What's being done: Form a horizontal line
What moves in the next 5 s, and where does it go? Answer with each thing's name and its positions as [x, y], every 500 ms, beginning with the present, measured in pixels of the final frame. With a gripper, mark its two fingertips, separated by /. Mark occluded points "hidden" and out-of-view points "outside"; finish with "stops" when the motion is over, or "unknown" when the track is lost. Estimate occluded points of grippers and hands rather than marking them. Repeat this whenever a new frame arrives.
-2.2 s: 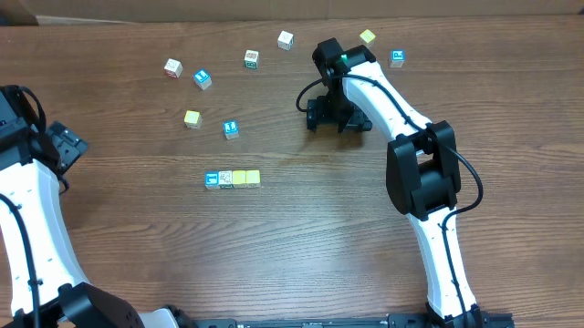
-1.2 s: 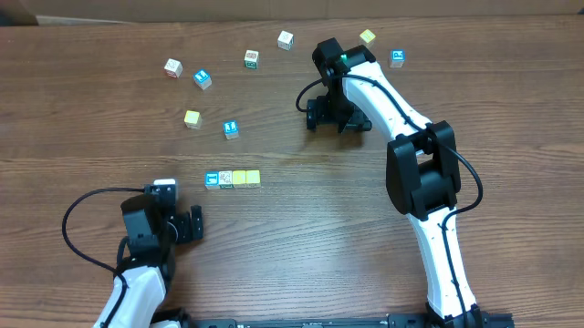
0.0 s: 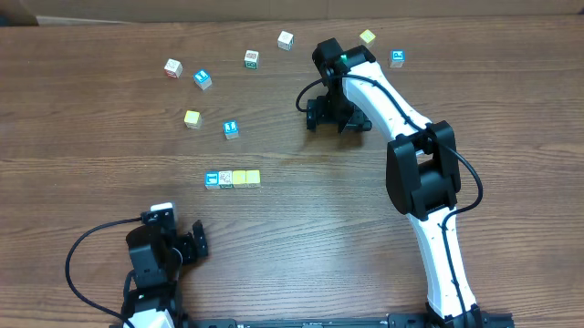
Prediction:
robot's left gripper: [155, 234]/[197, 226] [153, 232]/[196, 224] [149, 206]/[195, 201] [151, 192]/[202, 194] stops
robot's right gripper: [317, 129]/[356, 129] [317, 129]/[356, 129] [317, 129]/[356, 129] [317, 129]/[356, 129] [317, 129]/[356, 129] [317, 129]/[356, 129] [317, 129]/[356, 129] [317, 129]/[356, 129] [318, 110]/[357, 109] [319, 78]/[361, 70] [355, 54]/[401, 49]

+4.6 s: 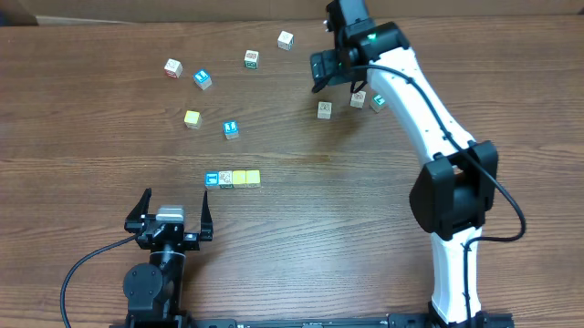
robot's right gripper: [324, 71]/[366, 63] [365, 58]/[411, 54] [401, 123]/[443, 125] [390, 175]/[429, 175] [391, 188]/[430, 187] [392, 204]/[431, 203] [394, 213]/[433, 212] [403, 196]/[446, 193] [404, 188]/[451, 178] stops

